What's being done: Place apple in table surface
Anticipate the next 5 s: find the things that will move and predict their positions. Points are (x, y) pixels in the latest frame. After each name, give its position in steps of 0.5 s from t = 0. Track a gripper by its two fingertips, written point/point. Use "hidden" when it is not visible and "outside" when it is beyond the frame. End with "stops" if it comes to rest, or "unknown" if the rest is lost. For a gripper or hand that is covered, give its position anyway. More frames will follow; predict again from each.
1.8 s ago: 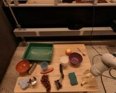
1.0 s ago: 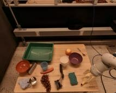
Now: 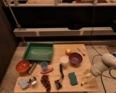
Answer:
robot's right gripper: (87, 82)/(83, 72) (86, 80)/(82, 71) (79, 68)/(74, 60) (78, 66)/(73, 58) (78, 64)/(74, 57) (77, 56)/(73, 49) (76, 50)/(71, 45) (75, 53)/(70, 47) (74, 53)/(69, 48) (74, 52)/(68, 47) (72, 49)/(66, 45)

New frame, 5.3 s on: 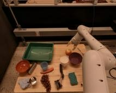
robot's right gripper: (72, 50)/(66, 46) (73, 50)/(67, 46) (74, 51)/(68, 47) (73, 52)/(67, 47) (72, 53)/(66, 49) (71, 53)/(65, 49) (71, 53)/(65, 49) (71, 53)/(65, 49) (71, 53)/(65, 50) (71, 54)/(65, 50) (69, 52)/(68, 51)

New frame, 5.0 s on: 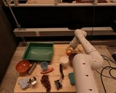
red-yellow apple: (69, 52) (70, 52) (71, 48) (71, 46) (71, 46) (73, 46) (75, 47) (75, 47) (75, 47) (77, 46) (80, 44)
robot's right gripper: (69, 52)/(68, 51) (69, 51)/(68, 50) (69, 48)/(68, 48) (69, 46)/(69, 45) (69, 46)/(69, 45) (73, 46)/(73, 45) (74, 46)/(74, 46) (75, 46)/(74, 46) (74, 46)/(74, 46) (74, 46)/(74, 46) (77, 44)/(77, 44)

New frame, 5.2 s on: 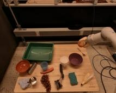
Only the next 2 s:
red-yellow apple: (82, 43) (88, 50) (95, 58) (95, 59) (95, 65)
robot's right gripper: (81, 43)/(80, 43) (86, 50)/(86, 49) (94, 57)/(93, 56) (94, 58)/(93, 57) (94, 64)/(93, 64)

